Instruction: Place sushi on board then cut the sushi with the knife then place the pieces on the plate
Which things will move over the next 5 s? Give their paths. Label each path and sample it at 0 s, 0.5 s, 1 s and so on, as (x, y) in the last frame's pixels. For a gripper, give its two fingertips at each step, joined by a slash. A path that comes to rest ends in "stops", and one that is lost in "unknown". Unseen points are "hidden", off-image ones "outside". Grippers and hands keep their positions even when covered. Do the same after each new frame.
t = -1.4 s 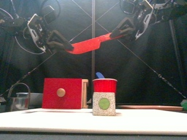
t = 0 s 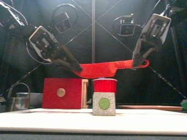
red plastic knife: (106, 68) (111, 77) (114, 83) (113, 84) (113, 86) (113, 96) (112, 99) (112, 90) (112, 79) (112, 80) (113, 85)
robot's left gripper: (76, 65)/(76, 64) (80, 72)/(79, 72) (80, 75)/(79, 75) (79, 75)/(78, 74) (79, 76)/(78, 76) (77, 88)/(76, 88) (76, 87)/(75, 87) (79, 73)/(78, 73) (78, 68)/(76, 68) (78, 74)/(76, 73) (77, 77)/(76, 77)
robot's right gripper: (137, 61)/(137, 62) (143, 71)/(143, 72) (144, 74)/(143, 75) (144, 75)/(143, 75) (143, 77)/(142, 77) (143, 89)/(143, 90) (142, 91)/(141, 92) (140, 73)/(139, 74) (145, 66)/(144, 67) (144, 69)/(144, 70) (145, 75)/(145, 76)

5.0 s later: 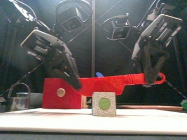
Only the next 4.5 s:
red plastic knife: (113, 84) (113, 100) (113, 94) (114, 75) (114, 74) (115, 81) (119, 96) (118, 89) (116, 67) (111, 54)
robot's left gripper: (77, 77)/(76, 76) (75, 88)/(73, 88) (77, 77)/(76, 76) (78, 63)/(76, 62) (76, 66)/(74, 65) (75, 73)/(73, 73) (76, 88)/(74, 88) (79, 69)/(77, 69) (87, 60)/(81, 52) (90, 54)/(86, 46)
robot's right gripper: (146, 74)/(145, 75) (145, 90)/(144, 91) (144, 78)/(143, 79) (144, 62)/(143, 63) (145, 61)/(144, 63) (147, 69)/(145, 70) (152, 85)/(151, 86) (150, 74)/(149, 75) (139, 58)/(138, 59) (154, 55)/(154, 56)

